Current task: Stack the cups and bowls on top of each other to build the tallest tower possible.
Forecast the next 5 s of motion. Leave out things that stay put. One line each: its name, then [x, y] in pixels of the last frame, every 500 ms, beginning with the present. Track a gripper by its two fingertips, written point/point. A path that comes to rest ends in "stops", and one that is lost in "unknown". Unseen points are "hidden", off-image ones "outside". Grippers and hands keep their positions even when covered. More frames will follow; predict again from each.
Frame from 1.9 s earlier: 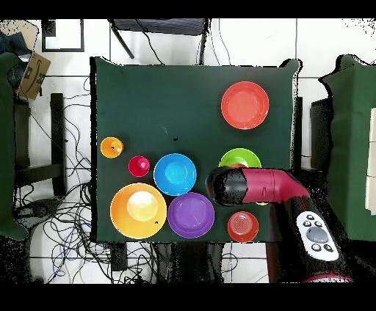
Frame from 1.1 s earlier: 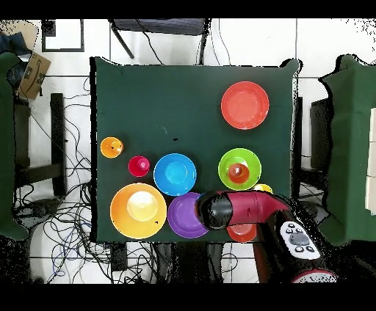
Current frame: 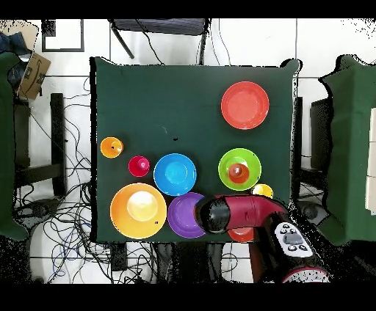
purple bowl: [191, 215] [191, 215] [191, 215] [191, 215] [191, 215] [193, 216] [196, 217] [198, 219] [200, 221] stops
gripper: [209, 210]/[220, 209] [212, 211]/[223, 210] [214, 216]/[225, 214] [212, 219]/[223, 218] [211, 220]/[222, 219] [213, 220]/[224, 219] [218, 222]/[229, 221] [221, 221]/[231, 220] [222, 219]/[233, 219] [218, 217]/[229, 216] [216, 215]/[226, 214]

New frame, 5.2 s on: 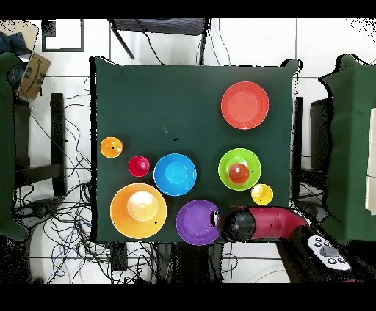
small red bowl: [243, 227] hidden hidden hidden hidden hidden [244, 227] [245, 228] [246, 229] [248, 230] [249, 230]
gripper: [216, 215]/[227, 214] [221, 214]/[232, 214] [222, 215]/[233, 215] [224, 217]/[234, 216] [226, 205]/[237, 206] [227, 200]/[237, 203] [226, 208]/[236, 212] [231, 215]/[240, 220] [232, 222]/[241, 227] [231, 223]/[240, 229] [236, 216]/[238, 218]

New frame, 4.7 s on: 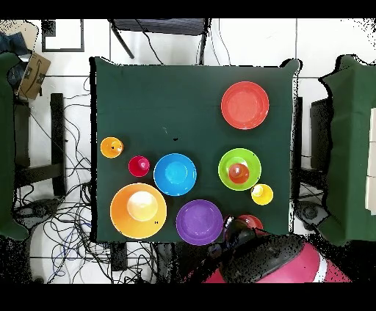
small red bowl: [248, 230] [250, 231] [251, 228] [245, 223] [241, 204] [238, 188] [236, 179] [237, 176] [239, 171] stops
gripper: [232, 220]/[241, 225] [238, 217]/[238, 217] [238, 219]/[238, 219] [229, 217]/[229, 217] [226, 196]/[226, 196] [223, 180]/[223, 180] [221, 174]/[221, 174] [222, 169]/[222, 169] [224, 163]/[224, 163] [225, 160]/[225, 160] [225, 160]/[225, 160]

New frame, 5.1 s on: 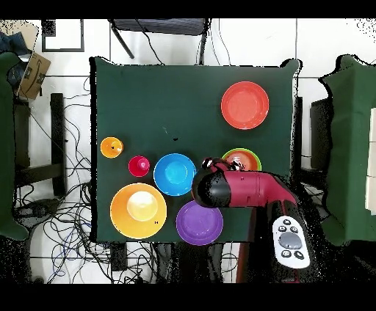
small red bowl: [240, 169] [239, 171] [237, 175] [239, 177] [240, 177] stops
gripper: [225, 160]/[225, 160] [224, 165]/[224, 165] [223, 169]/[223, 169] [224, 171]/[224, 171] [225, 170]/[225, 170] [227, 170]/[227, 170] [225, 170]/[233, 171] [224, 171]/[235, 173] [223, 167]/[234, 169] [225, 160]/[237, 162] [224, 155]/[236, 157]

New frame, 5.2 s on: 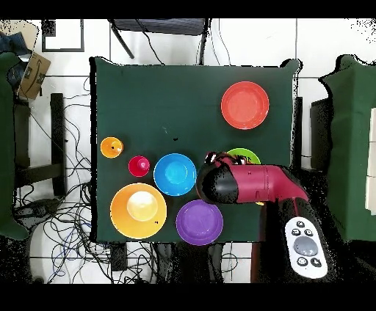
gripper: [223, 153]/[235, 155] [222, 151]/[235, 153] [214, 151]/[227, 152] [201, 150]/[214, 151] [193, 156]/[205, 157] [191, 163]/[203, 163] [192, 164]/[204, 165] [193, 163]/[204, 164] [193, 162]/[204, 163] [190, 158]/[202, 160] [182, 153]/[193, 156]

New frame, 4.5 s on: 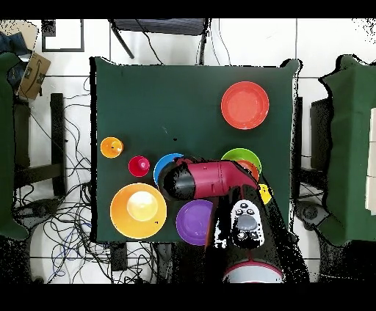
gripper: [191, 159]/[203, 160] [184, 154]/[195, 156] [171, 153]/[182, 156] [173, 158]/[183, 163] [178, 160]/[187, 167] [177, 153]/[186, 160] [174, 150]/[183, 157] [170, 155]/[179, 161] [172, 151]/[181, 157] stops

